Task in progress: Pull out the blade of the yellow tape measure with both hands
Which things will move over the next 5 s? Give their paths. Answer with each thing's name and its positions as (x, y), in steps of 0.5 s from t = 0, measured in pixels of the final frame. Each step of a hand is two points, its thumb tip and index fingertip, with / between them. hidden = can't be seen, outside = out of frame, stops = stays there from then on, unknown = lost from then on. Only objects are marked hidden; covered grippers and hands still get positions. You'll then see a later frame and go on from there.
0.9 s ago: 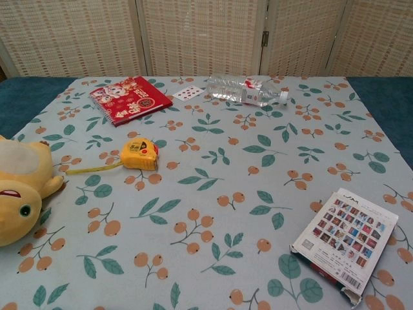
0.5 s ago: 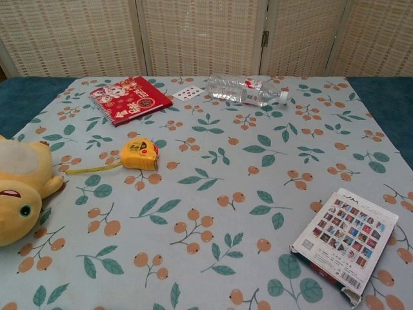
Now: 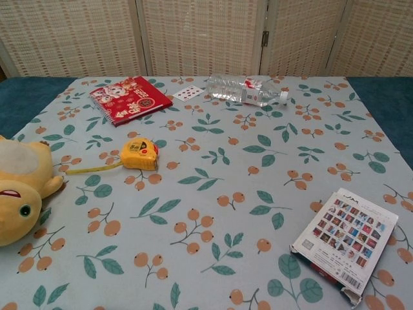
yellow tape measure: (139, 154) (139, 154) (139, 154) (139, 154) (140, 152) (141, 151) (162, 137) (201, 111) (230, 97) (242, 101) (247, 98)
left robot hand: outside (59, 150)/(96, 88) (94, 167)/(124, 115) (124, 170)/(147, 128) (134, 165)/(152, 135) (134, 163)/(148, 136) (157, 152)/(168, 121) (196, 128)/(203, 93) (225, 115)/(229, 78) (238, 119)/(238, 82) (244, 117)/(241, 81)
right robot hand: outside outside outside outside outside outside outside outside (303, 110)/(292, 13) (274, 99)/(270, 7) (260, 101)/(258, 12)

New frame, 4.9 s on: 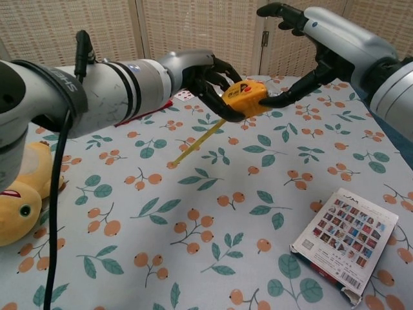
yellow tape measure: (247, 99) (248, 97) (248, 93) (250, 92) (244, 89) (244, 84) (244, 80) (235, 82) (215, 90) (192, 99) (168, 107)
left robot hand: (243, 118)/(241, 81) (246, 114)/(241, 80) (245, 110)/(240, 76) (247, 107)/(240, 74) (242, 103)/(235, 73) (242, 98)/(235, 68) (242, 94)/(234, 63) (232, 97)/(224, 67) (211, 105)/(206, 76) (188, 114)/(184, 86) (164, 121)/(161, 95)
right robot hand: (261, 102)/(258, 12) (257, 98)/(257, 13) (263, 94)/(265, 13) (268, 95)/(270, 15) (278, 86)/(279, 15) (284, 76)/(278, 33) (283, 71)/(277, 62) (286, 70)/(283, 72) (306, 61)/(302, 63) (340, 43)/(336, 45) (405, 12)/(401, 14)

